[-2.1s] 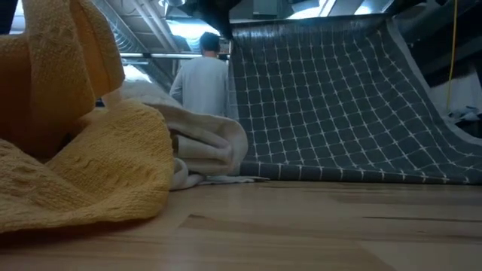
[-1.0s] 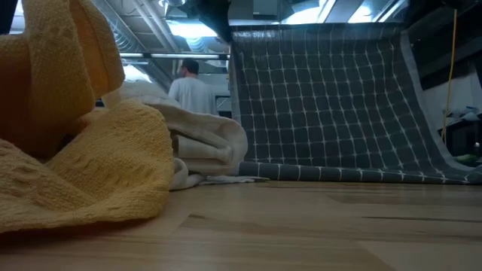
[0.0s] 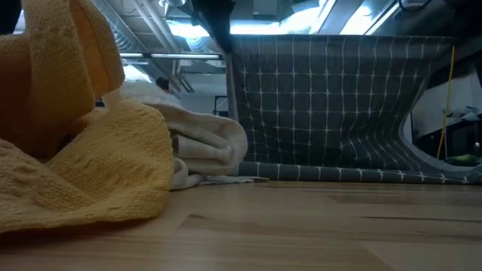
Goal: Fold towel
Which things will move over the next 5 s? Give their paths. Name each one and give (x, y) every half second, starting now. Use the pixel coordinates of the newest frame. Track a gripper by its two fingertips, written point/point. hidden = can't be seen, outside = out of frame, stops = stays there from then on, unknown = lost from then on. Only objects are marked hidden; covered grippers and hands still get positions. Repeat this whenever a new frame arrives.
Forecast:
gray checkered towel: (337, 116) (345, 121) (346, 121) (352, 129) (360, 139) (364, 148) (369, 159) (371, 164) stops
robot's left gripper: (225, 54)/(225, 54) (228, 92)/(228, 92) (219, 94)/(219, 94) (227, 93)/(227, 93) (225, 124)/(225, 124) (232, 128)/(232, 128) (229, 128)/(231, 130) (229, 128)/(233, 131) (256, 141)/(263, 139) (261, 167)/(270, 165) (256, 166)/(266, 165)
robot's right gripper: (456, 48)/(457, 48) (471, 38)/(471, 39) (465, 28)/(466, 29) (476, 68)/(477, 68) (480, 93)/outside (478, 94)/(480, 95) (480, 95)/outside (476, 92)/outside stops

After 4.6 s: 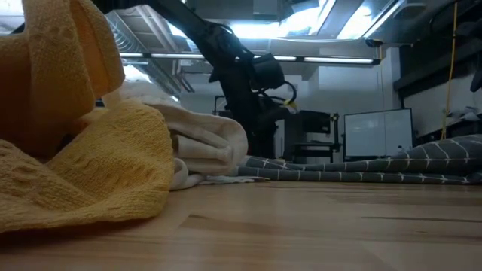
gray checkered towel: (369, 167) (369, 167) (368, 167) (364, 168) (358, 167) (351, 166) stops
robot's left gripper: (259, 167)/(269, 165) (258, 167)/(267, 166) (266, 170)/(271, 169) (256, 169)/(256, 169) (250, 160)/(250, 160) (224, 151)/(224, 151) (233, 151)/(236, 152) (228, 150)/(237, 153) (229, 150)/(240, 152) (231, 150)/(238, 153) (252, 141)/(257, 146)
robot's right gripper: (478, 93)/outside (478, 93)/outside (478, 93)/outside (478, 93)/outside (478, 93)/outside (479, 93)/outside (479, 92)/outside (478, 91)/outside (479, 91)/outside (480, 90)/outside (464, 70)/(469, 77)

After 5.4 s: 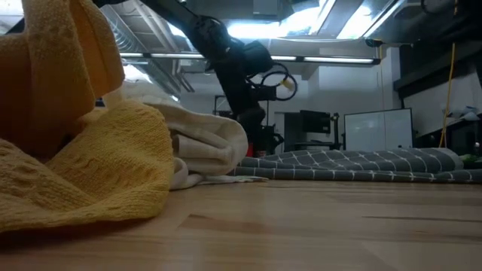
gray checkered towel: (349, 166) (349, 166) (349, 166) (349, 166) (349, 166) (349, 166) (348, 167) (346, 168) (342, 168) (338, 168) (334, 168)
robot's left gripper: (258, 142)/(261, 145) (268, 138)/(271, 139) (268, 138)/(271, 139) (269, 138)/(272, 139) (259, 146)/(261, 147) (275, 144)/(276, 142) (286, 148)/(286, 148) (273, 175)/(273, 175) (251, 180)/(251, 180) (261, 177)/(261, 178) (263, 176)/(264, 179)
robot's right gripper: (432, 41)/(433, 45) outside/(399, 1) (365, 14)/(365, 14) (330, 27)/(330, 28) (349, 101)/(349, 102) (323, 125)/(324, 126) (328, 153)/(329, 153) (363, 164)/(363, 164) (413, 172)/(413, 172) (406, 175)/(407, 175) (422, 152)/(422, 152)

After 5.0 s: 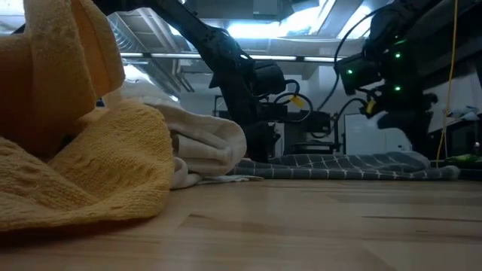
robot's left gripper: (263, 176)/(264, 179) (275, 163)/(278, 164) (246, 141)/(248, 140) (228, 145)/(225, 146) (232, 144)/(233, 145) (233, 149)/(234, 148) stops
robot's right gripper: (422, 152)/(422, 152) (407, 146)/(407, 146) (350, 136)/(350, 137) (333, 128)/(339, 133) (306, 104)/(307, 113) (275, 141)/(276, 141) (257, 165)/(259, 160) (257, 171)/(260, 158) (256, 179)/(258, 167) (259, 176)/(259, 176) (277, 187)/(277, 187)

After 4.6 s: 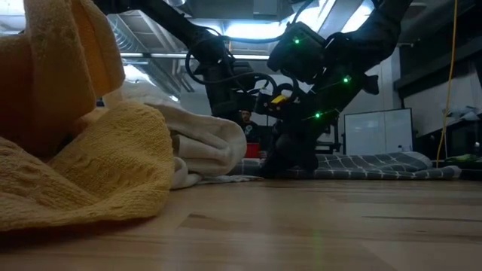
gray checkered towel: (334, 168) (339, 168) (348, 170) (360, 174) (371, 177) (383, 178) (387, 179) stops
robot's left gripper: (233, 152)/(233, 151) (232, 152)/(232, 151) (230, 152)/(230, 151) (230, 152)/(229, 151) (230, 152)/(229, 151) (231, 152)/(230, 151) (231, 152)/(230, 151) (247, 144)/(240, 140) (258, 145)/(245, 143) (274, 146)/(258, 148) (303, 136)/(284, 142)
robot's right gripper: (259, 176)/(260, 175) (278, 190)/(278, 190) (297, 194)/(297, 194) (423, 189)/(422, 190) (447, 190)/(439, 197) outside/(475, 181) outside/(476, 137) outside outside outside outside

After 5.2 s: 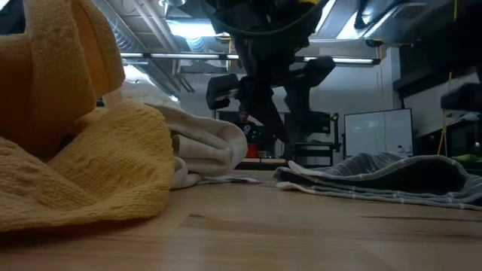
gray checkered towel: (387, 179) (387, 179) (387, 179) (387, 179) (387, 179) (387, 179) (387, 179) (386, 179) (386, 178) (380, 169) (375, 161)
robot's left gripper: (307, 135)/(287, 141) (304, 172)/(284, 181) (309, 171)/(291, 182) (311, 171)/(293, 181) (313, 170)/(295, 181) (316, 169)/(296, 180) (319, 167)/(297, 179) (313, 185)/(291, 196) (314, 184)/(299, 191) (306, 186)/(306, 187) (288, 150)/(288, 150)
robot's right gripper: outside outside outside outside outside/(477, 170) outside outside/(479, 206) outside/(472, 206) outside/(472, 206) outside/(480, 206) (480, 177)/(477, 177)

